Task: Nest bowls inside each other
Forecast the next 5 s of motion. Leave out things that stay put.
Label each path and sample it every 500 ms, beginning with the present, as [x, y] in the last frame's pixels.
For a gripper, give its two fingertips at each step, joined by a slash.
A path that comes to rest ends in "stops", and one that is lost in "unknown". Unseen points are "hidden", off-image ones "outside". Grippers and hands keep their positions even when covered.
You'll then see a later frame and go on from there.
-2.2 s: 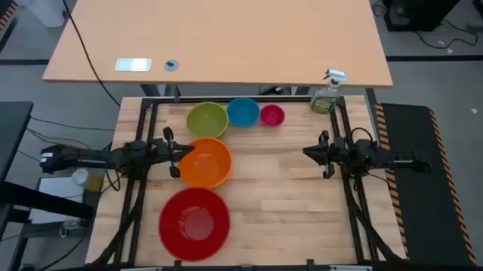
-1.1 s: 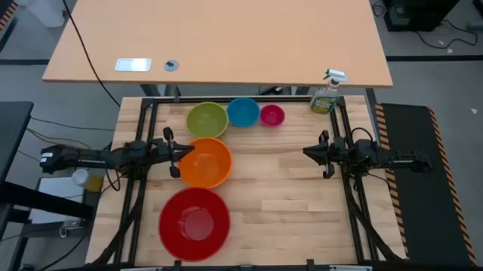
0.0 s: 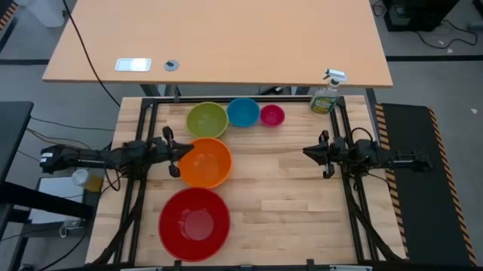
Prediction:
red bowl: [194, 224] [194, 224] [194, 224] [194, 224] [194, 224] [194, 226] [194, 230] stops
orange bowl: [205, 163] [205, 163] [205, 163] [205, 163] [205, 163] [206, 164] [209, 167] [212, 170] [217, 167] [229, 165] [244, 167]
robot's left gripper: [194, 146]/[194, 147] [173, 130]/[172, 131] [163, 119]/[162, 119] [161, 115]/[161, 115] [179, 113]/[179, 114] [179, 113]/[182, 116] [183, 116]/[187, 120] [183, 116]/[187, 120] [190, 156]/[188, 161] [185, 211]/[184, 217] [195, 211]/[197, 217]
robot's right gripper: [303, 151]/[303, 149] [311, 128]/[311, 127] [276, 122]/[276, 121] [246, 129]/[247, 128] [231, 142]/[231, 141] [225, 155]/[231, 147] [223, 156]/[227, 151] [226, 154]/[226, 153] [227, 151]/[228, 151] [238, 146]/[238, 145] [253, 146]/[254, 146]

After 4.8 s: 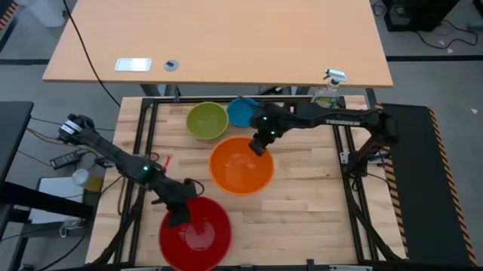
red bowl: [195, 234] [193, 225] [199, 212] [208, 201] [208, 201] [208, 201] [210, 202] stops
orange bowl: [241, 166] [248, 169] [250, 168] [246, 169] [229, 177] [212, 189] [211, 196] [214, 201] stops
robot's left gripper: [190, 215]/[190, 222] [202, 200]/[205, 205] [205, 185]/[210, 190] [207, 177]/[212, 181] [198, 165]/[199, 170] [190, 156]/[190, 161] [185, 184]/[186, 189] [180, 187]/[181, 192] [183, 181]/[184, 186] [186, 177]/[188, 182] [187, 177]/[189, 182]
robot's right gripper: [251, 146]/[251, 146] [256, 148]/[256, 147] [257, 146]/[257, 145] [257, 146]/[257, 145] [230, 155]/[230, 154] [216, 167]/[216, 167] [222, 176]/[222, 175] [220, 179]/[221, 175] [217, 166]/[218, 161] [215, 140]/[216, 133] [216, 144]/[216, 133]

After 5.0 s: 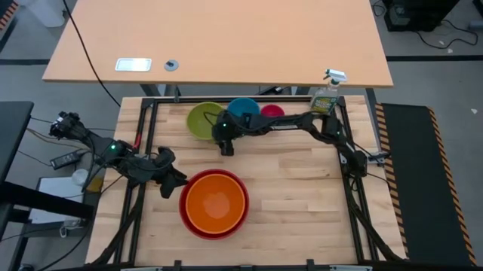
green bowl: [208, 120] [209, 121] [210, 126] [207, 139] [207, 176] [210, 194] [216, 197] stops
robot's left gripper: [187, 177]/[189, 182] [187, 177]/[189, 182] [186, 177]/[188, 182] [187, 159]/[187, 164] [187, 141]/[188, 145] [187, 140]/[188, 144] [189, 142]/[191, 147] [190, 144]/[191, 149] [191, 148]/[191, 153] [190, 147]/[191, 152] [187, 133]/[190, 137]
robot's right gripper: [216, 144]/[216, 133] [217, 140]/[216, 137] [212, 147]/[211, 146] [215, 160]/[215, 159] [220, 205]/[219, 204] [219, 219]/[219, 218] [224, 220]/[223, 218] [218, 221]/[215, 214] [242, 166]/[242, 160] [249, 132]/[250, 125] [252, 129]/[252, 119]

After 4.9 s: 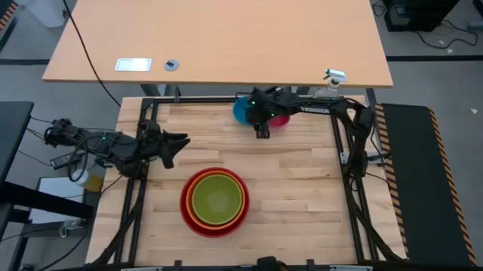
blue bowl: [249, 111] [248, 111] [244, 113] [232, 133] [218, 167] [213, 192] [215, 195] [216, 197] stops
robot's left gripper: [187, 135]/[190, 140] [186, 128]/[189, 132] [186, 128]/[189, 132] [185, 129]/[189, 133] [185, 126]/[188, 129] [190, 132]/[192, 136] [192, 136]/[193, 140] stops
robot's right gripper: [253, 128]/[252, 118] [250, 127]/[249, 121] [246, 128]/[246, 128] [235, 143]/[235, 142] [225, 185]/[225, 185] [217, 211]/[217, 210] [219, 214]/[218, 210] [221, 214]/[219, 205] [238, 162]/[238, 153] [271, 125]/[275, 119] [275, 129]/[279, 120]

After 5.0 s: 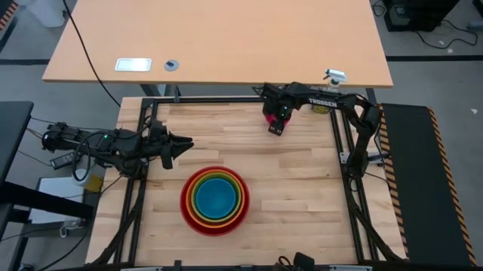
small pink bowl: [278, 115] [277, 119] [275, 120] [258, 145] [240, 171] [222, 196] stops
robot's left gripper: [192, 139]/[194, 143] [192, 138]/[193, 142] [192, 138]/[193, 142] [192, 138]/[193, 142] [192, 138]/[193, 142] [194, 141]/[195, 145] [197, 153]/[198, 157] [197, 155]/[198, 159] [197, 155]/[198, 159] [194, 161]/[195, 166] [192, 162]/[193, 168]
robot's right gripper: [275, 129]/[279, 120] [275, 132]/[276, 123] [274, 130]/[274, 129] [262, 148]/[262, 148] [233, 177]/[233, 176] [226, 212]/[225, 211] [222, 209]/[222, 208] [223, 209]/[221, 204] [224, 208]/[222, 202] [236, 182]/[237, 176] [261, 162]/[263, 157]

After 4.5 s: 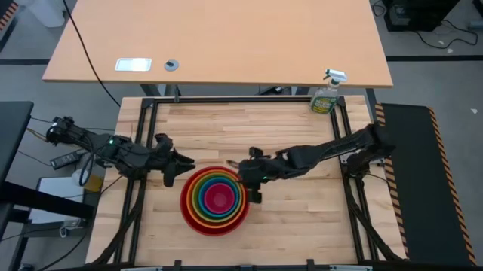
robot's left gripper: [194, 161]/[195, 166] [192, 162]/[193, 168] [183, 152]/[184, 155] [183, 153]/[183, 154] [183, 150]/[183, 150] [184, 144]/[184, 144] [182, 138]/[182, 138] [179, 133]/[179, 134] stops
robot's right gripper: [236, 182]/[237, 176] [261, 162]/[263, 157] [285, 145]/[287, 142] [294, 146]/[295, 144] [301, 141]/[302, 140] [303, 140]/[303, 140] [304, 135]/[304, 135] stops

